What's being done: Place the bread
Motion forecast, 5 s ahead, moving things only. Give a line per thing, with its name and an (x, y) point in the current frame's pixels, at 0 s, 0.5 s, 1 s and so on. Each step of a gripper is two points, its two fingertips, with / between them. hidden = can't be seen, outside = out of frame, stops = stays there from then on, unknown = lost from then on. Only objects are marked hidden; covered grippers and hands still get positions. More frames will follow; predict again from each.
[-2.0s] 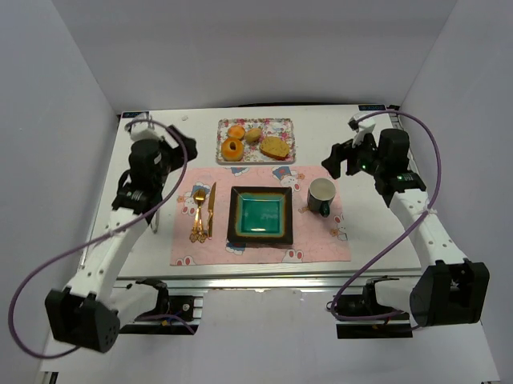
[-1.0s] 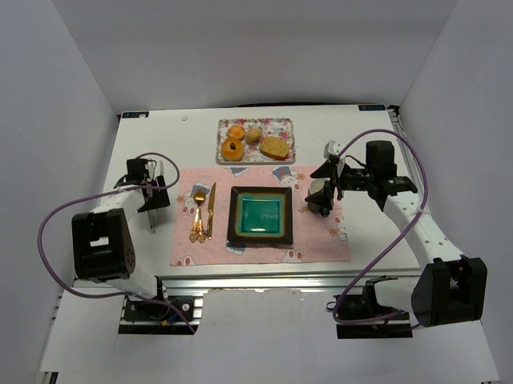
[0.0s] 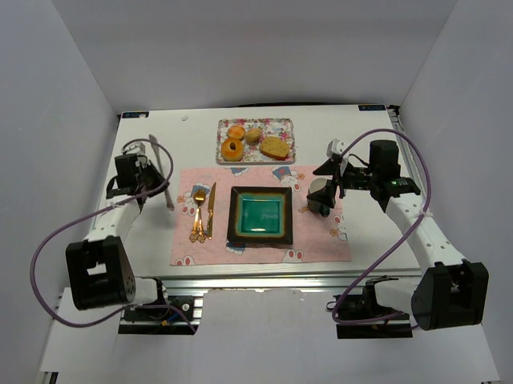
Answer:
metal tongs: (161, 172) (206, 158) (231, 159) (236, 156) (238, 153) (239, 153) (241, 151) (241, 152) (238, 150) (227, 154) (234, 226)
small round pale bun: (253, 135) (253, 135) (253, 135) (253, 135) (253, 135) hidden hidden hidden hidden (251, 132) (261, 206)
robot's left gripper: (167, 183)/(168, 183) (206, 160)/(213, 157) (225, 157)/(232, 160) (220, 148)/(227, 155) (221, 150)/(228, 157) (223, 149)/(229, 158) (224, 145)/(231, 153) (225, 150)/(231, 158) (226, 149)/(230, 154) (219, 164)/(225, 166) (228, 235)/(233, 236)

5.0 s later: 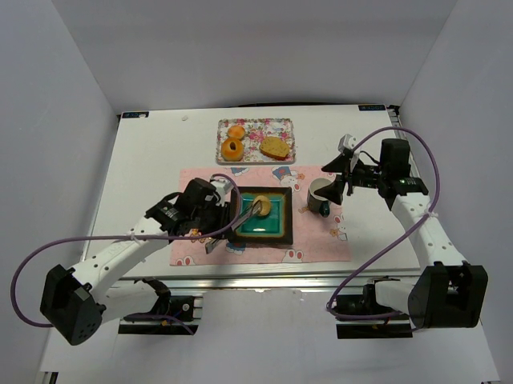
metal tongs: (234, 226) (232, 225) (231, 220) (228, 201) (240, 173) (243, 162) (242, 159) (246, 158) (248, 158) (240, 148) (226, 194)
small round pale bun: (261, 206) (258, 204) (253, 202) stops
slice of bread: (274, 147) (274, 147) (274, 147) (274, 147) (274, 147) (274, 147) (274, 147) (274, 147) (276, 146) (271, 131) (265, 183)
robot's left gripper: (227, 233)/(232, 234) (224, 231)/(232, 233) (222, 226)/(233, 227) (223, 209)/(228, 209) (239, 173)/(243, 172) (241, 166)/(246, 163) (238, 165)/(245, 162) (242, 166)/(249, 163) (246, 165)/(249, 163) (239, 155)/(241, 154) (223, 202)/(226, 201)

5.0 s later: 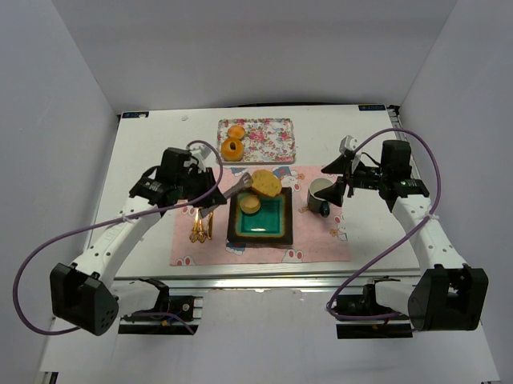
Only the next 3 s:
metal tongs: (226, 194) (232, 209) (234, 204) (232, 196) (179, 180) (159, 192) (154, 194)
slice of bread: (265, 183) (272, 202) stops
robot's left gripper: (223, 202)/(226, 201) (228, 216)/(232, 216) (228, 210)/(235, 211) (227, 202)/(233, 203) (175, 187)/(178, 186) (155, 203)/(162, 202) (139, 203)/(162, 197)
robot's right gripper: (314, 193)/(321, 170) (314, 193)/(321, 171) (314, 193)/(321, 171) (314, 193)/(321, 171) (314, 193)/(321, 171) (313, 193)/(320, 171) (317, 179)/(333, 164)

